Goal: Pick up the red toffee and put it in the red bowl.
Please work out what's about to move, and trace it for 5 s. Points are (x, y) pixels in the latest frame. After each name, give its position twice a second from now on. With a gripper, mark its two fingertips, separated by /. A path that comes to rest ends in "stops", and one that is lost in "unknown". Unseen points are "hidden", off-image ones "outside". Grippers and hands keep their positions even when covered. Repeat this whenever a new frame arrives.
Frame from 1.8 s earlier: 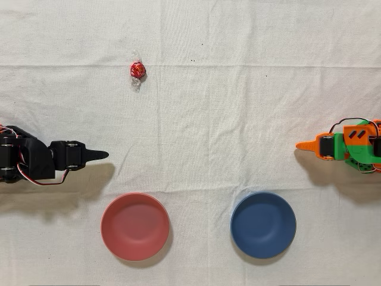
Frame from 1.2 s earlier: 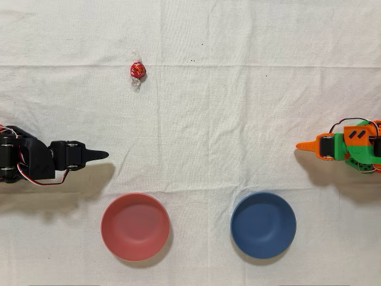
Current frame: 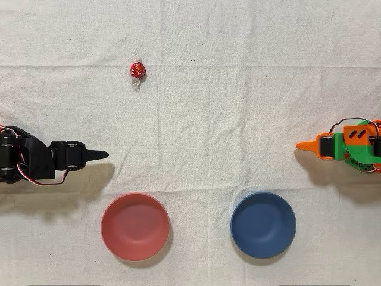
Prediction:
gripper: (106, 155)/(106, 155) (106, 155)/(106, 155) (106, 155)/(107, 155) (103, 155)/(103, 155) (97, 147)/(97, 147) (102, 114)/(102, 114) (104, 86)/(104, 86) (113, 75)/(113, 75) (121, 74)/(121, 74) (126, 74)/(126, 74) (128, 73)/(132, 68)

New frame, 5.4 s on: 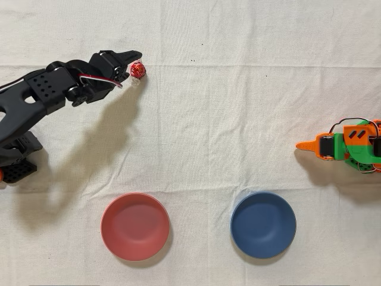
red wrapped toffee: (138, 71) (138, 71) (138, 70) (138, 68) (139, 68) (141, 67) (141, 68) (141, 73) (141, 86) (149, 116) (152, 157)
gripper: (131, 71)/(141, 55) (130, 70)/(143, 52) (132, 72)/(145, 53) (133, 72)/(146, 54) (136, 71)/(148, 52) (138, 70)/(145, 58) (138, 72)/(143, 62) (136, 74)/(142, 65) (138, 87)/(144, 78) (145, 111)/(152, 104) (152, 151)/(160, 145)

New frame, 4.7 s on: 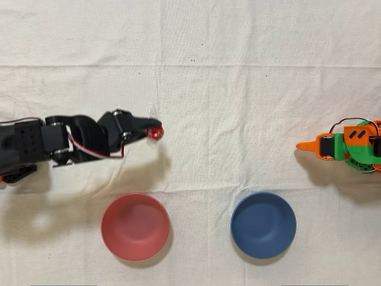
red wrapped toffee: (154, 130) (151, 175) (139, 218) (131, 233) (139, 229) (146, 224) (151, 224) stops
gripper: (151, 129)/(159, 122) (149, 170)/(157, 165) (136, 221)/(146, 219) (126, 234)/(135, 232) (130, 230)/(140, 229) (134, 228)/(143, 227) (132, 230)/(155, 229) (130, 230)/(154, 230) (121, 207)/(132, 207) (110, 167)/(110, 167) (106, 156)/(106, 156)

